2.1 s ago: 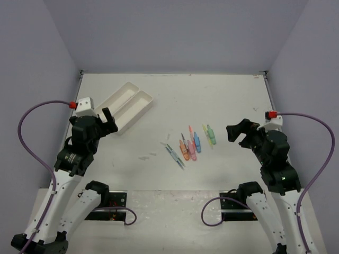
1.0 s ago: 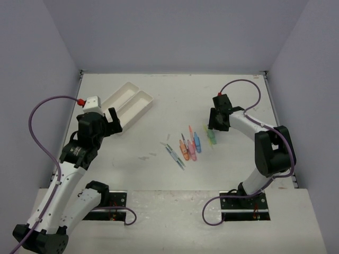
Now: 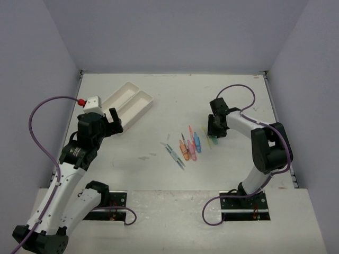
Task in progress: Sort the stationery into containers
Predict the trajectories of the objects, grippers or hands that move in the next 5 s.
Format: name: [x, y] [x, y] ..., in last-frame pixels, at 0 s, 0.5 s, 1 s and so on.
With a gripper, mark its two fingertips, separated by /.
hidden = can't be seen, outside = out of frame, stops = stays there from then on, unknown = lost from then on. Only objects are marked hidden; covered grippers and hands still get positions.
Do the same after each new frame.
green highlighter: [213, 135] [212, 135] [206, 129] [185, 118] [162, 122] [154, 121] [156, 120] [154, 116] [153, 114] stops
robot's left gripper: [100, 124]/[120, 120] [99, 124]/[119, 120] [104, 124]/[124, 121] [145, 108]/[155, 110] [155, 108]/[160, 113] [156, 108]/[156, 109] [159, 107]/[159, 107] [158, 104]/[158, 104] [155, 104]/[156, 103] [155, 99]/[156, 99] [160, 105]/[161, 105]
robot's right gripper: [210, 136]/[217, 137] [210, 138]/[218, 138] [213, 135]/[216, 135] [176, 131]/[179, 128] [158, 127]/[161, 124] [159, 127]/[159, 127] [158, 140]/[167, 130] [151, 123]/[159, 117] [155, 124]/[159, 121] [161, 134]/[170, 127] [161, 124]/[165, 122]

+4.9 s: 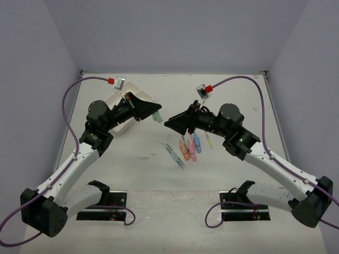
green highlighter: [155, 113] [155, 114] [156, 115] [159, 108] [160, 108] [160, 106] [159, 106] [152, 116] [146, 124] [146, 121] [144, 120]
robot's left gripper: [160, 105]/[160, 105] [161, 107]/[161, 107] [161, 108]/[162, 108] [148, 99]/[157, 97] [156, 110]/[157, 103] [157, 110]/[154, 104] [155, 111]/[156, 104] [157, 108]/[154, 103] [155, 107]/[153, 105] [154, 105]/[154, 105] [153, 105]/[153, 106]
robot's right gripper: [165, 123]/[169, 119] [157, 124]/[159, 123] [154, 122]/[155, 121] [159, 118]/[159, 118] [160, 118]/[160, 116] [157, 121]/[157, 119] [158, 108]/[158, 106] [146, 120]/[146, 117] [152, 131]/[152, 128] [150, 128]/[150, 126] [146, 126]/[146, 125]

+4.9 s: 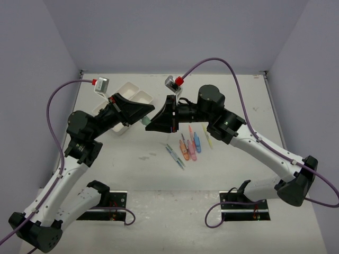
green highlighter: [145, 120] [142, 120] [143, 119] [147, 118] [151, 117] [148, 108] [143, 96] [140, 87] hidden hidden [122, 101]
robot's left gripper: [153, 106]/[153, 106] [152, 106]/[152, 107] [147, 99]/[153, 106] [129, 88]/[139, 101] [151, 102]/[152, 107] [151, 108]/[151, 110] [152, 98]/[153, 99] [131, 72]/[133, 72] [117, 75]/[119, 76] [113, 89]/[123, 93] [101, 71]/[122, 70]
robot's right gripper: [146, 127]/[146, 125] [143, 126]/[143, 125] [137, 124]/[138, 122] [147, 121]/[147, 120] [151, 124]/[151, 123] [150, 124]/[150, 122] [151, 121]/[153, 114] [187, 122]/[201, 114] [196, 135]/[210, 124] [199, 138]/[213, 128] [196, 131]/[214, 126]

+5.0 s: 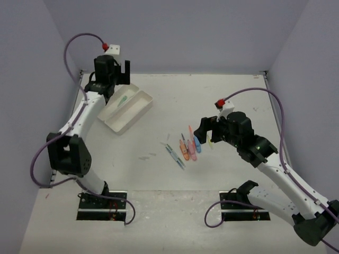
blue highlighter: [197, 143] [197, 143] [197, 143] [197, 143] [197, 143] [197, 143] [197, 144] [198, 144] [199, 143] [189, 135] [180, 128]
robot's left gripper: [106, 74]/[126, 75] [95, 105]/[115, 101] [101, 124]/[120, 122] [103, 125]/[122, 122] [104, 125]/[123, 123] [106, 125]/[125, 123] [107, 125]/[126, 124] [109, 125]/[128, 125] [111, 125]/[129, 125] [112, 125]/[131, 126] [155, 115]/[165, 118]
robot's right gripper: [195, 132]/[213, 127] [211, 123]/[222, 122] [199, 134]/[205, 133] [196, 140]/[202, 139] [194, 142]/[201, 141] [194, 143]/[200, 142] [195, 143]/[200, 142] [196, 144]/[202, 143] [197, 146]/[203, 145] [199, 143]/[203, 143] [179, 133]/[182, 132]

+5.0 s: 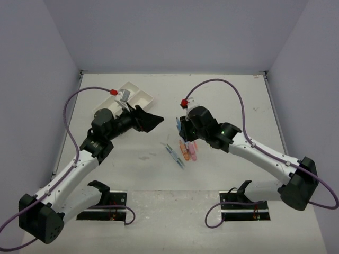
blue highlighter: [181, 129] [175, 126] [169, 124] [168, 123] [168, 121] [167, 121] [167, 123] [169, 123] [172, 129] [170, 132] [168, 134]
robot's left gripper: [152, 114]/[162, 117] [167, 117]/[170, 119] [168, 116]/[168, 116] [164, 113]/[164, 113] [165, 110]/[165, 110] [166, 112]/[166, 112] [165, 115]/[165, 115] [167, 119]/[167, 119] [153, 106]/[162, 109] [168, 118]/[167, 120] [165, 117]/[164, 118]
robot's right gripper: [182, 132]/[185, 131] [169, 131]/[172, 129] [168, 129]/[172, 127] [162, 130]/[168, 126] [165, 132]/[171, 128] [162, 132]/[166, 130] [163, 132]/[167, 130] [164, 128]/[166, 127] [172, 139]/[172, 136] [174, 149]/[173, 146] [172, 145]/[172, 142]

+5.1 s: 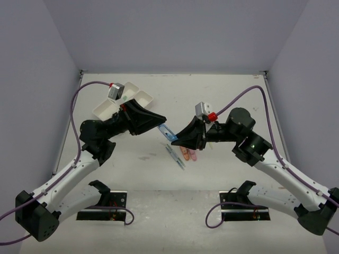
blue highlighter: [167, 133] [166, 130] [161, 128] [166, 122] [169, 131] [171, 141] [171, 140] [159, 101] hidden [118, 101] [117, 102]
robot's left gripper: [165, 117]/[164, 119] [166, 119]/[165, 120] [169, 114]/[169, 115] [163, 114]/[167, 121] [170, 125]/[172, 131] [172, 125]/[172, 128] [175, 129]/[175, 129] [163, 93]/[163, 93] [120, 69]/[120, 69] [119, 90]/[119, 90] [109, 77]/[126, 80]
robot's right gripper: [172, 141]/[171, 138] [169, 134]/[169, 131] [156, 129]/[156, 127] [159, 125]/[160, 123] [163, 135]/[163, 132] [166, 144]/[166, 141] [166, 143]/[166, 140] [177, 143]/[186, 129] [189, 138]/[204, 128] [190, 139]/[204, 128] [181, 141]/[196, 133]

